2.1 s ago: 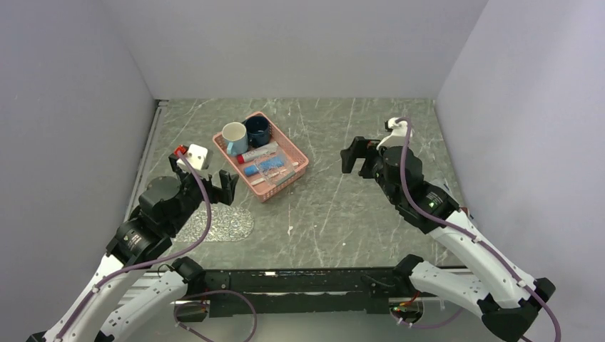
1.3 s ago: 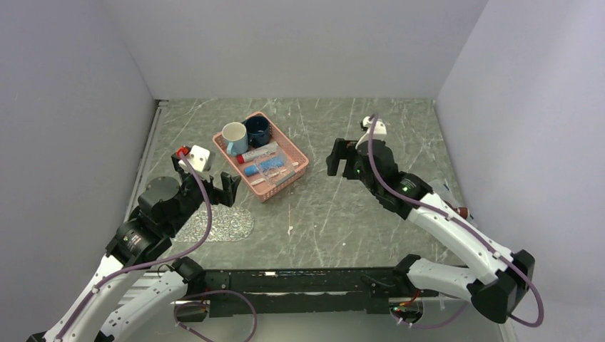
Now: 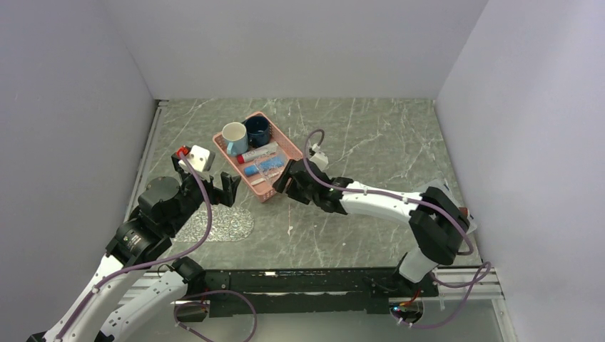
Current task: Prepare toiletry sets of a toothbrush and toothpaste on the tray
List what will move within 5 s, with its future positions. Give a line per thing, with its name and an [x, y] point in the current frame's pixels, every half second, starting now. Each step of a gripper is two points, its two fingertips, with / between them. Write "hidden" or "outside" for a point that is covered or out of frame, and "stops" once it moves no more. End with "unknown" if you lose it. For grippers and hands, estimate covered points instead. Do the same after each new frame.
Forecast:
pink plastic basket: [261, 157] [261, 157] [260, 157] [260, 157] [259, 156] [259, 155] [266, 156] [272, 157] [286, 160] [294, 160] [294, 160]
light blue mug: [234, 138] [234, 138] [234, 138] [234, 138] [234, 138] [233, 140] [239, 148] [244, 154] [257, 163] [268, 167] [268, 167]
dark blue mug: [257, 130] [257, 130] [257, 130] [257, 130] [255, 130] [253, 130] [253, 133] [254, 138] [259, 146] [265, 150] [265, 150]
white toothpaste tube with red cap: [257, 152] [257, 152] [257, 152] [257, 152] [257, 152] [257, 152] [264, 154] [269, 157] [278, 162] [284, 163] [284, 163]
blue toothpaste tube: [264, 166] [264, 166] [264, 166] [264, 166] [264, 166] [266, 164] [276, 164] [282, 164] [294, 164] [301, 163] [301, 163]
white toothbrush: [269, 176] [269, 176] [269, 176] [269, 176] [270, 175] [274, 172] [287, 169] [295, 167] [306, 162] [313, 159] [313, 159]
grey toothbrush: [283, 178] hidden hidden hidden hidden hidden [299, 171] [309, 167] [320, 160] [326, 155] [326, 155]
clear plastic toothbrush holder: [277, 167] [277, 167] [277, 167] [277, 167] [277, 166] [280, 164] [289, 160] [298, 158] [309, 155] [317, 152] [317, 152]
robot's right gripper: [274, 185]/[290, 192] [262, 183]/[275, 191] [260, 186]/[270, 192] [263, 189]/[269, 193] [264, 189]/[269, 192] [272, 185]/[276, 187] [297, 181]/[300, 182] [309, 178]/[312, 179] [328, 171]/[331, 171] [337, 166]/[340, 166] [333, 155]/[347, 155]

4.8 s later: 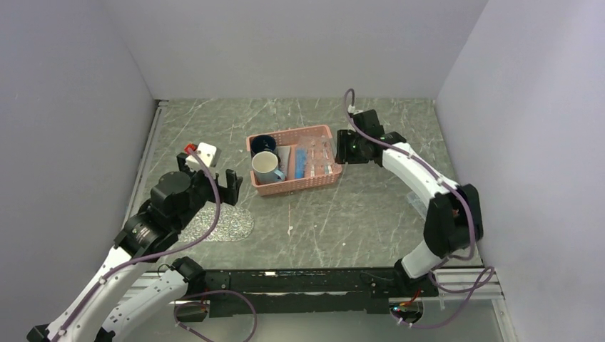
clear textured oval tray: [209, 223] [209, 223] [209, 223] [209, 223] [209, 223] [214, 223] [227, 223] [252, 225] [277, 228] [287, 230] [287, 230]
robot's left gripper: [211, 167]/[241, 177] [201, 188]/[232, 190] [207, 219]/[237, 214] [218, 225]/[243, 217] [226, 227]/[250, 221] [230, 228]/[253, 223] [247, 225]/[268, 223] [277, 230]/[298, 231] [302, 231]/[323, 234] [316, 233]/[337, 239] [289, 213]/[314, 220]
robot's right gripper: [336, 161]/[348, 160] [302, 183]/[316, 179] [289, 201]/[303, 195] [299, 212]/[312, 207] [302, 214]/[315, 208] [302, 215]/[315, 209] [305, 216]/[318, 210] [323, 218]/[338, 214] [343, 220]/[359, 219] [351, 217]/[367, 219] [345, 215]/[361, 216]

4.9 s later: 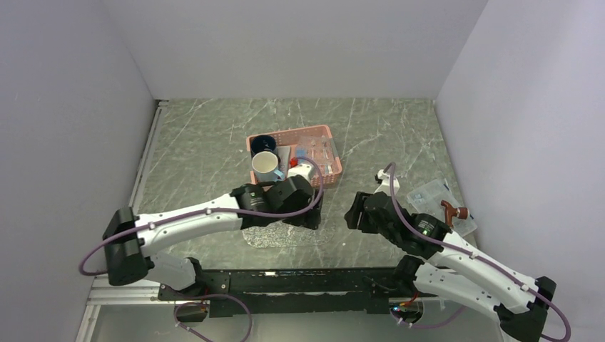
robot's left gripper: [294, 213]/[319, 220] [242, 223]/[269, 224] [232, 232]/[258, 229] [236, 230]/[261, 227] [242, 225]/[266, 222] [247, 222]/[270, 221] [250, 223]/[272, 221] [249, 225]/[271, 224] [249, 225]/[271, 225] stops
robot's right gripper: [347, 215]/[363, 217] [332, 218]/[351, 219] [325, 215]/[347, 219] [318, 218]/[340, 220] [317, 220]/[338, 223] [315, 219]/[336, 222] [324, 224]/[346, 227] [326, 235]/[347, 240] [323, 236]/[342, 242] [324, 232]/[344, 239] [325, 228]/[345, 236]

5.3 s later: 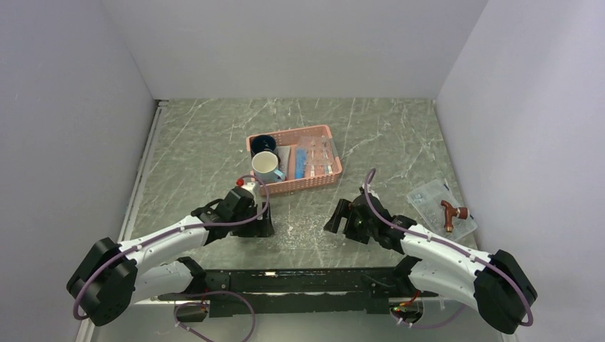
clear plastic toothbrush holder: [317, 152] [317, 152] [317, 152] [317, 152] [317, 152] [317, 152] [317, 152] [315, 147] [312, 139] [310, 141] [313, 155]
robot's left gripper: [251, 231]/[273, 232] [242, 231]/[266, 232] [232, 204]/[259, 206] [206, 193]/[235, 197] [193, 205]/[221, 211] [191, 208]/[217, 216] stops
robot's right gripper: [326, 227]/[346, 234] [333, 224]/[356, 229] [326, 189]/[350, 191] [315, 158]/[334, 157] [313, 153]/[326, 153] [314, 151]/[324, 152] [313, 153]/[321, 154] [314, 153]/[317, 154] [311, 141]/[314, 141] [308, 139]/[312, 139] [312, 154]/[316, 154]

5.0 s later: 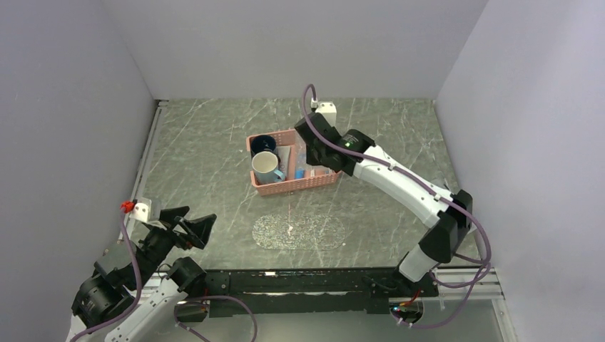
clear plastic toothbrush holder: [313, 155] [313, 191] [306, 215] [303, 224] stops
robot's right gripper: [312, 155]/[317, 155] [312, 189]/[316, 189] [305, 213]/[309, 213] [300, 223]/[304, 223] [299, 229]/[303, 229] [299, 230]/[303, 230] [299, 231]/[303, 231] [297, 231]/[304, 231] [297, 231]/[305, 231] [295, 226]/[304, 226] [285, 207]/[294, 205]

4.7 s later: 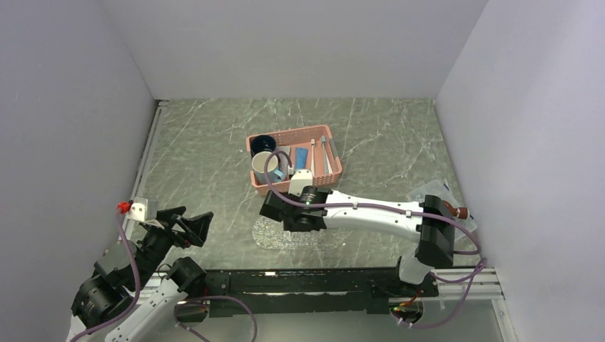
light blue mug: [268, 167] [268, 167] [268, 167] [268, 167] [268, 167] [268, 167] [268, 166] [268, 162] [282, 162] [308, 165] [334, 190]
robot's right gripper: [292, 222]/[302, 221] [282, 194]/[292, 191] [274, 170]/[285, 164] [267, 154]/[278, 148] [271, 159]/[279, 155] [273, 163]/[276, 161] [274, 162]/[276, 161] [275, 160]/[277, 159] [277, 142]/[279, 141] [307, 148]/[309, 147] [346, 181]/[348, 180]

